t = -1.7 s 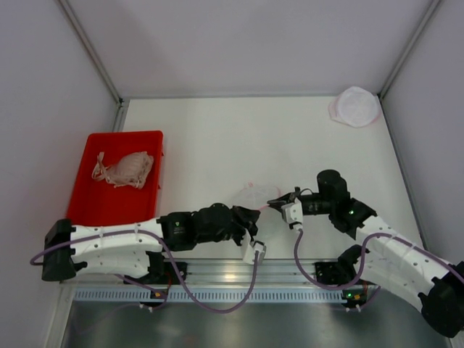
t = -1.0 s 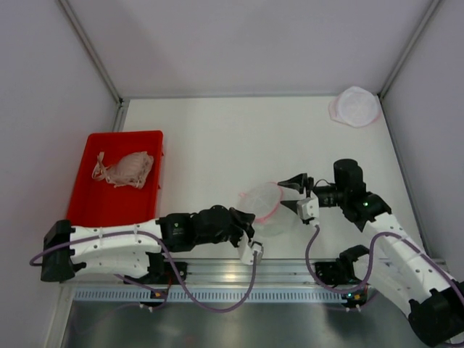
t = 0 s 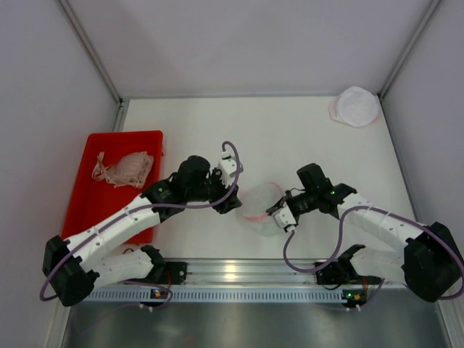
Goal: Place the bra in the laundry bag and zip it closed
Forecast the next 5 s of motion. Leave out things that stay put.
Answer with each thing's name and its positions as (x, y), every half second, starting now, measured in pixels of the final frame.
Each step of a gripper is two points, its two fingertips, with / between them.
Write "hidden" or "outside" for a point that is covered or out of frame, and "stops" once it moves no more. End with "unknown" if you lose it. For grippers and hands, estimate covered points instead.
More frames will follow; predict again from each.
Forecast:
pink-trimmed mesh laundry bag: (262, 207) (263, 199) (263, 195) (263, 194) (262, 195) (260, 196) (260, 199) (260, 202) (251, 199) (255, 203) (257, 205)
robot's left gripper: (234, 194)/(241, 204) (235, 193)/(241, 201) (246, 193)/(249, 198) (251, 188)/(255, 193) (252, 189)/(256, 194) (255, 190)/(256, 191) (251, 194)/(251, 194) (244, 196)/(244, 196) (250, 192)/(250, 192) (248, 196)/(248, 196) (240, 194)/(240, 194)
robot's right gripper: (267, 212)/(266, 212) (266, 190)/(266, 190) (264, 186)/(264, 186) (264, 186)/(264, 185) (264, 186)/(264, 185) (263, 187)/(263, 187) (262, 187)/(263, 187) (267, 191)/(270, 179) (259, 200)/(259, 174) (256, 200)/(257, 184) (259, 192)/(259, 192)

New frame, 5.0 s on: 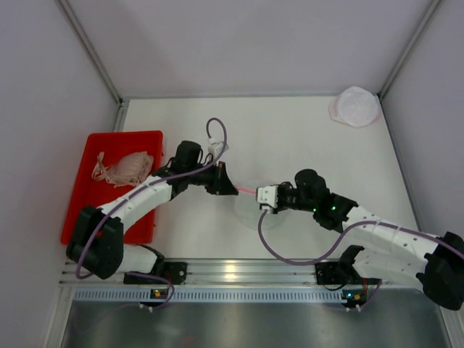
pink-trimmed mesh laundry bag: (257, 205) (249, 202) (243, 200) (245, 197) (246, 196) (247, 196) (252, 194) (255, 160) (248, 116) (243, 112) (245, 114)
robot's left gripper: (238, 192)/(238, 192) (235, 182)/(235, 182) (241, 183)/(241, 183) (238, 181)/(238, 181) (243, 181)/(243, 181) (243, 181)/(243, 181) (235, 179)/(235, 179) (216, 160)/(230, 161) (183, 137)/(200, 137) (175, 147)/(194, 147) (177, 148)/(195, 146)
robot's right gripper: (260, 192)/(260, 192) (262, 195)/(264, 175) (250, 194)/(252, 173) (268, 188)/(271, 165) (250, 183)/(251, 166) (251, 178)/(251, 178) (258, 174)/(258, 174) (264, 152)/(264, 152) (250, 89)/(250, 89) (238, 129)/(238, 108) (270, 84)/(286, 59)

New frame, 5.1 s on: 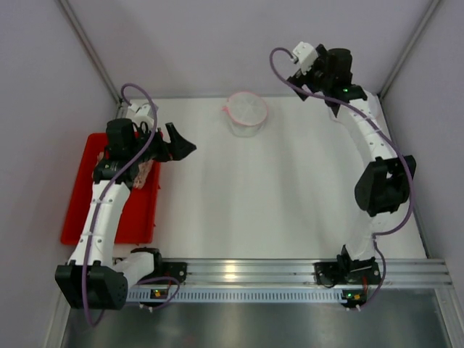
pink-trimmed mesh laundry bag: (355, 107) (355, 107) (357, 108) (328, 137) (301, 154) (308, 154) (307, 159) stops
robot's left gripper: (176, 147)/(195, 146) (176, 149)/(195, 148) (175, 152)/(194, 151) (174, 152)/(193, 153) (177, 157)/(195, 157) (179, 161)/(196, 160) (180, 163)/(196, 162) (180, 163)/(196, 162) (178, 161)/(195, 161) stops
robot's right gripper: (295, 86)/(314, 65) (328, 117)/(348, 107) (336, 123)/(336, 123) (318, 120)/(318, 120) (314, 139)/(314, 139) (330, 148)/(330, 148) (321, 184)/(326, 184) (300, 161)/(313, 146) (286, 176)/(289, 158) (286, 170)/(286, 162) (274, 138)/(274, 138)

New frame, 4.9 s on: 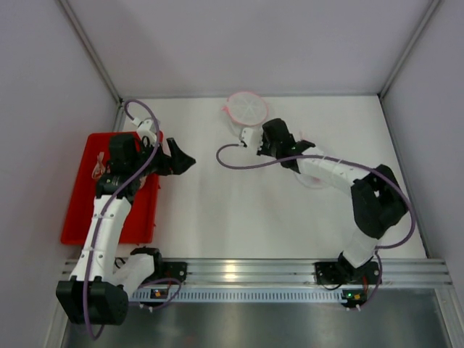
pink-trimmed mesh laundry bag: (309, 159) (303, 150) (325, 165) (314, 185) (310, 191) (311, 190) (311, 189) (310, 189) (310, 187) (304, 186) (297, 192)
robot's left gripper: (176, 160)/(194, 160) (180, 160)/(195, 161) (193, 164)/(206, 166) (244, 179)/(251, 180) (298, 187)/(305, 184) (301, 190)/(308, 186) (296, 201)/(303, 196) (302, 194)/(308, 190) (302, 192)/(302, 192) (278, 178)/(278, 178) (250, 195)/(250, 195)
robot's right gripper: (275, 142)/(275, 142) (307, 118)/(307, 118) (352, 147)/(352, 147) (335, 176)/(335, 176) (333, 178)/(333, 178) (334, 177)/(334, 177) (334, 177)/(334, 177) (333, 177)/(333, 177) (336, 178)/(336, 178) (352, 170)/(352, 170) (347, 176)/(347, 176)

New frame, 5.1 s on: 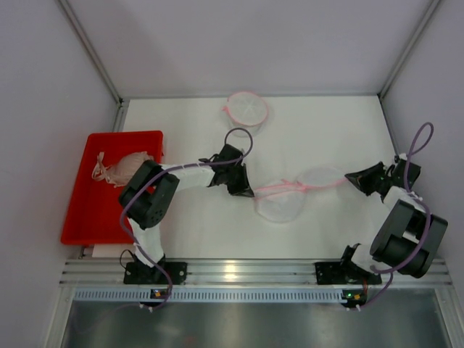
pink-trimmed mesh laundry bag: (296, 194) (299, 188) (302, 183) stops
robot's left gripper: (252, 195)/(252, 195) (271, 165)/(271, 165) (254, 181)/(268, 181) (202, 140)/(218, 139) (111, 151)/(132, 148) (117, 165)/(136, 164) (103, 166)/(118, 163) (113, 178)/(120, 176) (116, 179)/(127, 178) (121, 176)/(123, 176) (120, 178)/(127, 178)
robot's right gripper: (348, 176)/(348, 176) (362, 151)/(362, 151) (349, 160)/(365, 170) (332, 161)/(352, 159) (279, 171)/(296, 159) (240, 195)/(252, 178) (237, 200)/(250, 184) (240, 199)/(253, 184) (244, 193)/(258, 179) stops

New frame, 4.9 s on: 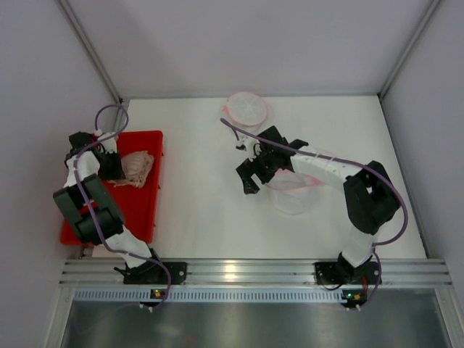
robot's left gripper: (122, 178)/(125, 177) (121, 182)/(132, 181) (122, 177)/(127, 177) (118, 172)/(126, 171) (119, 173)/(129, 172) (122, 175)/(132, 174) (128, 174)/(129, 174) (123, 165)/(123, 165) (131, 170)/(138, 173) (130, 167)/(136, 172) (131, 172)/(136, 176)
robot's right gripper: (246, 192)/(259, 177) (249, 190)/(263, 175) (250, 190)/(263, 176) (250, 191)/(264, 176) (250, 190)/(264, 175) (251, 190)/(265, 175) (251, 190)/(265, 176) (252, 189)/(266, 175) (253, 188)/(267, 173) (252, 185)/(266, 170) (249, 186)/(262, 171)

